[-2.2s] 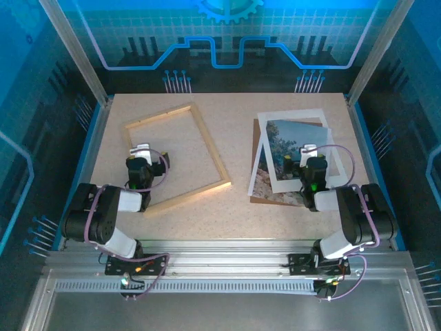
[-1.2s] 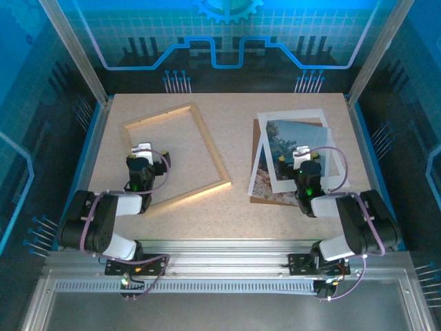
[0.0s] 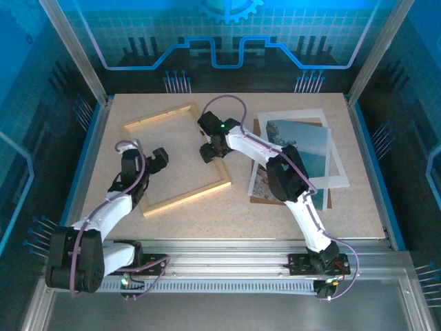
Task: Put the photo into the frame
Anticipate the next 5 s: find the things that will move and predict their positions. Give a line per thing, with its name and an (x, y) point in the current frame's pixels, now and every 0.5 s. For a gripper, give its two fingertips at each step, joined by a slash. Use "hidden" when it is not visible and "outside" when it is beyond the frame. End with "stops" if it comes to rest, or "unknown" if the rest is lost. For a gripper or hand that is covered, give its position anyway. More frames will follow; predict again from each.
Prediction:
wooden picture frame: (172, 156) (173, 156) (180, 153) (185, 150) stops
robot's left gripper: (140, 162)/(160, 152) (150, 168)/(169, 158) (151, 169)/(169, 159) (153, 171)/(172, 161) (173, 161)/(192, 153) (232, 152)/(251, 150) (260, 164)/(279, 165) (257, 170)/(276, 170) stops
robot's right gripper: (208, 158)/(223, 150) (214, 160)/(221, 157) (223, 163)/(227, 162) (223, 164)/(227, 164) (230, 152)/(243, 153) (296, 151)/(313, 157) (321, 152)/(336, 162) (319, 152)/(333, 162) (317, 156)/(330, 166) (317, 153)/(330, 164) (314, 147)/(326, 157)

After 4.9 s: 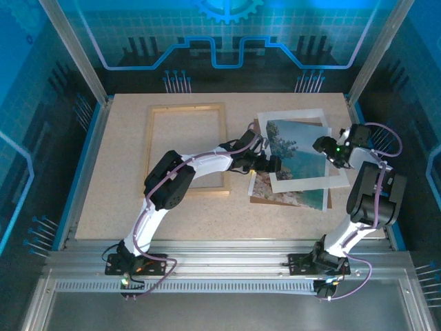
clear plastic sheet: (298, 156) (298, 156) (298, 155) (298, 154) (298, 155) (298, 155) (298, 154) (298, 144) (280, 125) (263, 109) (263, 108)
robot's left gripper: (258, 169)/(277, 169) (258, 169)/(277, 169) (258, 169)/(277, 169) (258, 169)/(277, 169) (258, 169)/(277, 169) (258, 169)/(277, 170) (258, 169)/(277, 170) (245, 158)/(264, 156) (170, 140)/(189, 131) (137, 155)/(156, 143) (143, 154)/(161, 143)
robot's right gripper: (315, 146)/(327, 156) (312, 149)/(325, 157) (311, 152)/(322, 156) (302, 147)/(315, 154) (304, 147)/(314, 157) (311, 147)/(319, 156) (319, 152)/(322, 155) (323, 141)/(324, 141) (297, 101)/(297, 101) (272, 89)/(272, 89) (276, 87)/(276, 87)

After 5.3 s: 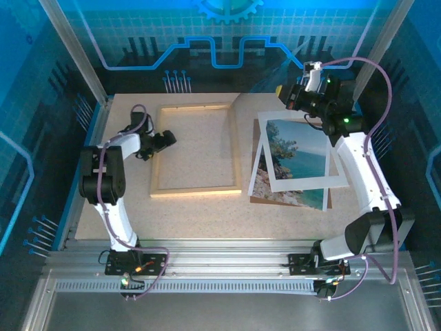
wooden picture frame: (196, 149) (210, 150) stops
clear plastic sheet: (263, 107) (255, 110) (198, 116) (201, 138) (204, 143) (207, 146) (209, 148) stops
robot's left gripper: (155, 154)/(172, 143) (161, 157)/(178, 145) (131, 163)/(143, 146) (133, 165)/(144, 147) (143, 163)/(155, 146) (147, 163)/(158, 147) (149, 164)/(161, 147) stops
robot's right gripper: (278, 90)/(278, 90) (257, 92)/(258, 92) (210, 85)/(211, 85) (212, 119)/(212, 119) (215, 125)/(215, 125) (224, 138)/(224, 138) (229, 140)/(229, 140) (231, 140)/(231, 140) (230, 136)/(230, 136) (232, 135)/(232, 135) (233, 136)/(233, 136)

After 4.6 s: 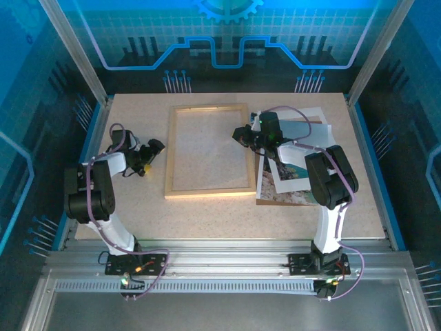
robot's left gripper: (151, 166)/(163, 150) (151, 166)/(163, 150) (151, 165)/(163, 149) (152, 165)/(164, 149) (152, 165)/(164, 150) (152, 165)/(164, 150) (152, 165)/(164, 150) (152, 165)/(164, 149) (152, 165)/(165, 149) (158, 160)/(172, 146) (220, 156)/(238, 149)
robot's right gripper: (232, 135)/(232, 135) (234, 137)/(234, 137) (233, 135)/(233, 135) (232, 138)/(232, 138) (230, 136)/(233, 139) (231, 140)/(238, 145) (234, 140)/(244, 146) (237, 141)/(249, 146) (246, 136)/(262, 140) (280, 125)/(302, 133) (326, 150)/(345, 165)

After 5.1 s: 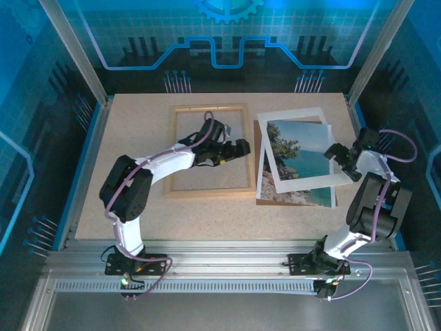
white mat border: (302, 149) (302, 149) (302, 149) (297, 149) (289, 149) (289, 149) (288, 148) (287, 148) (287, 147) (287, 146) (295, 142)
coastal landscape photo: (297, 162) (297, 162) (297, 162) (295, 162) (289, 161) stops
robot's left gripper: (229, 158)/(247, 152) (265, 162)/(283, 156) (277, 167)/(296, 162) (271, 169)/(291, 167) (258, 166)/(278, 163) stops
robot's right gripper: (329, 156)/(347, 172) (339, 158)/(354, 175) (337, 156)/(351, 174) (340, 151)/(355, 169) (331, 163)/(345, 180) (326, 165)/(340, 181) (320, 169)/(335, 185) (320, 164)/(334, 180) (322, 166)/(331, 177) (326, 170)/(328, 174) (332, 169)/(333, 170)

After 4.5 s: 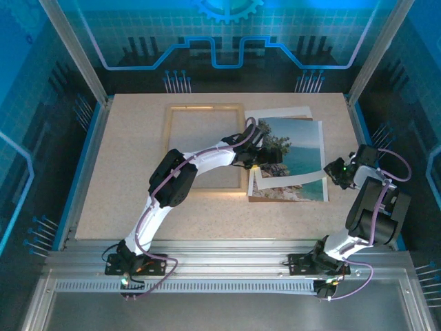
white mat border: (287, 146) (295, 142) (303, 137) (303, 117) (277, 95) (229, 76) (212, 116) (209, 123) (217, 134) (213, 141) (214, 142)
robot's left gripper: (259, 165)/(278, 162) (259, 166)/(278, 162) (257, 157)/(276, 153) (219, 149)/(238, 142) (196, 147)/(214, 137) (158, 153)/(173, 138) (151, 158)/(166, 143) (152, 167)/(166, 151) (152, 170)/(166, 155) (156, 173)/(171, 158) (164, 179)/(179, 164)
robot's right gripper: (326, 170)/(328, 174) (333, 169)/(333, 170) (346, 150)/(346, 150) (338, 125)/(338, 125) (304, 73)/(304, 73) (253, 62)/(253, 62) (241, 104)/(241, 104) (249, 127)/(249, 127) (255, 142)/(255, 142) (250, 155)/(251, 155) (252, 155)/(253, 155)

